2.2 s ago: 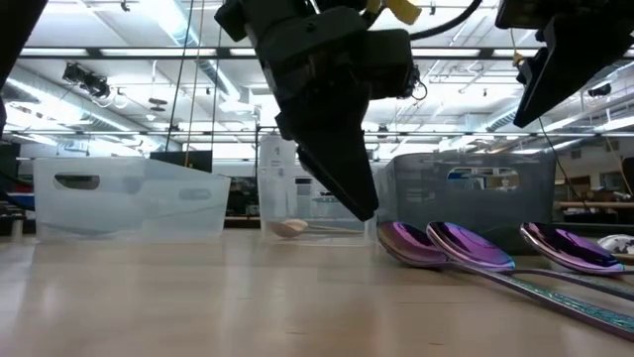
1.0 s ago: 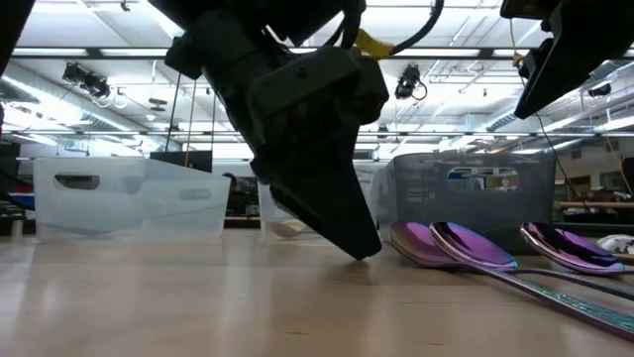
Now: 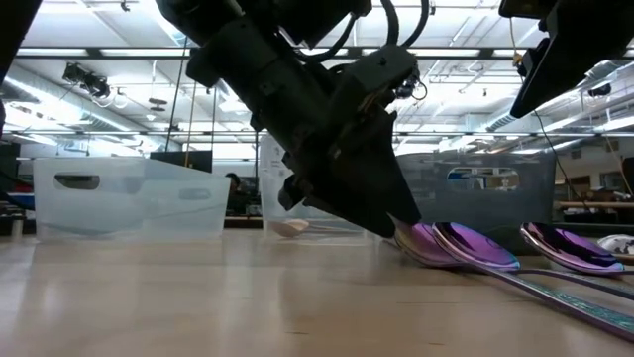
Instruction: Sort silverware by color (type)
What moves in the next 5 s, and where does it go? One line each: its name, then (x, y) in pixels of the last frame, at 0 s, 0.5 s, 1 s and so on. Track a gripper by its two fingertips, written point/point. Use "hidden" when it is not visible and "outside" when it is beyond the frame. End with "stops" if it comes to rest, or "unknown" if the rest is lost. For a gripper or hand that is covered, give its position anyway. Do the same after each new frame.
iridescent metal spoon: (510, 279) (510, 275) (510, 272) (306, 269) (235, 243) (252, 159) (316, 95) (388, 40) (404, 10) (407, 4) (411, 18)
robot's left gripper: (396, 231)/(417, 220) (397, 236)/(411, 231) (408, 251)/(417, 248) (399, 232)/(400, 232) (361, 203)/(361, 203) (373, 137)/(373, 137) (395, 35)/(395, 35) outside outside outside outside
robot's right gripper: (523, 105)/(513, 117) (518, 97)/(507, 110) (516, 94)/(505, 108) (516, 93)/(505, 107) (514, 91)/(503, 105) (506, 86)/(496, 100) (472, 50)/(464, 68) (440, 16)/(436, 35) outside/(411, 6) outside outside

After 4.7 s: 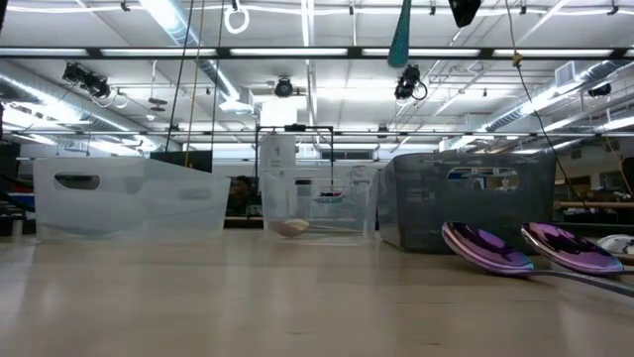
iridescent metal spoon: (405, 6) (414, 26) (407, 34) (402, 11) hidden hidden hidden hidden hidden hidden hidden
robot's left gripper: outside outside (378, 39)/(385, 36) (379, 11)/(372, 27) outside/(389, 3) outside outside outside outside outside outside
robot's right gripper: outside (401, 7)/(401, 7) (396, 23)/(396, 24) (381, 1)/(381, 2) outside outside outside outside outside outside outside

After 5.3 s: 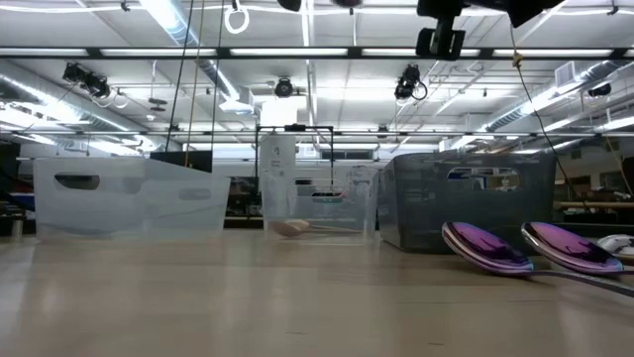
iridescent metal spoon: (347, 1) (331, 24) (273, 51) (204, 92) (165, 109) (146, 138) (132, 168) (123, 182) (122, 200) (121, 215) (121, 220)
robot's left gripper: outside outside outside (271, 62)/(271, 62) (242, 89)/(242, 89) (225, 124)/(225, 124) (212, 153)/(212, 153) (210, 158)/(210, 158) (204, 161)/(206, 161) (196, 162)/(208, 162) (251, 117)/(257, 112)
robot's right gripper: outside (404, 22)/(404, 45) (406, 52)/(406, 69) (408, 42)/(408, 56) (418, 28)/(418, 42) (422, 27)/(421, 41) stops

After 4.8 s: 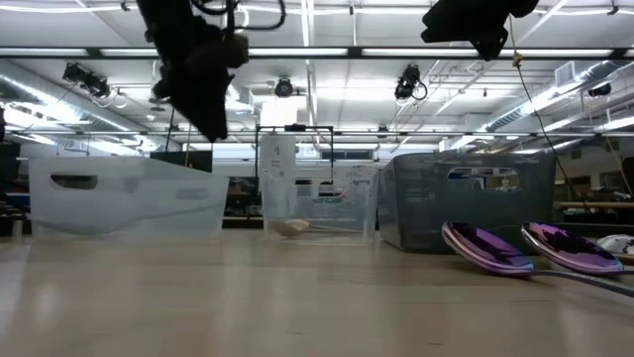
robot's left gripper: (216, 140)/(226, 137) (283, 86)/(290, 76) (288, 75)/(295, 62) (289, 74)/(295, 63) (289, 74)/(294, 63) (289, 75)/(294, 63) (288, 75)/(293, 64) (283, 81)/(288, 70) (283, 81)/(289, 69) (283, 76)/(289, 62) (315, 21)/outside
robot's right gripper: (424, 25)/(423, 40) (432, 21)/(428, 37) (510, 48)/(497, 69) (602, 131)/(593, 143) outside outside outside outside outside outside outside

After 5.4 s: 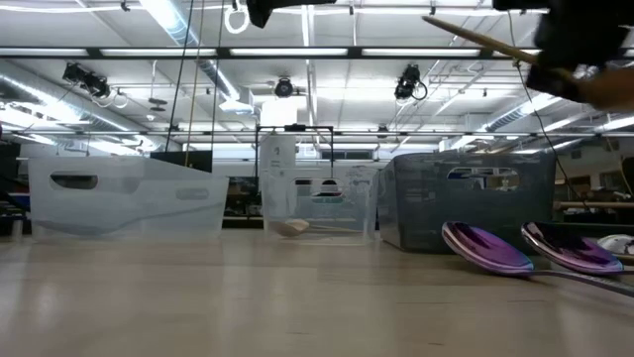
wooden spoon: (545, 64) (429, 35) (380, 8) (367, 5) (366, 4) (350, 57) (333, 124) (314, 175) (309, 195) (321, 227) (321, 227)
robot's left gripper: outside outside outside outside outside (359, 55)/(360, 53) (342, 123)/(344, 122) (327, 174)/(329, 173) (320, 184)/(325, 180) (340, 147)/(348, 138) (374, 93)/(379, 81)
robot's right gripper: (539, 74)/(538, 76) (412, 25)/(412, 27) outside outside outside (378, 17)/(381, 33) (377, 72)/(378, 86) (394, 99)/(392, 113) (449, 117)/(440, 132) (543, 172)/(521, 184) (621, 217)/(595, 222)

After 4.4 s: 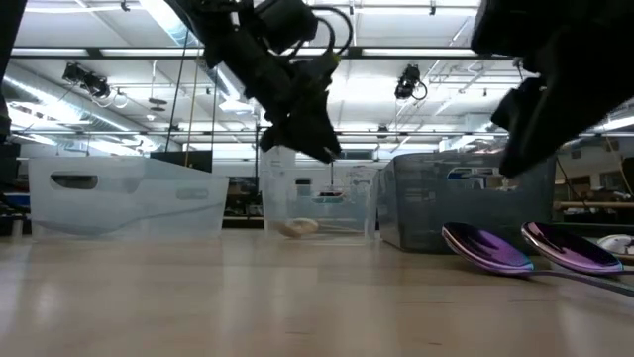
gray-handled utensil: hidden hidden hidden hidden hidden hidden hidden (573, 65) (517, 89) (447, 119) (428, 128)
robot's left gripper: (331, 159)/(340, 150) (368, 103)/(374, 91) (388, 59)/(384, 47) (407, 19)/(403, 5) (391, 24)/(384, 7) (386, 6)/outside (380, 14)/outside (382, 12)/outside (382, 12)/outside (380, 14)/outside (377, 14)/outside
robot's right gripper: (517, 163)/(501, 176) (608, 213)/(582, 217) outside outside outside outside outside (556, 69)/(553, 81) (453, 51)/(453, 59) (413, 84)/(414, 89) (402, 101)/(403, 105)

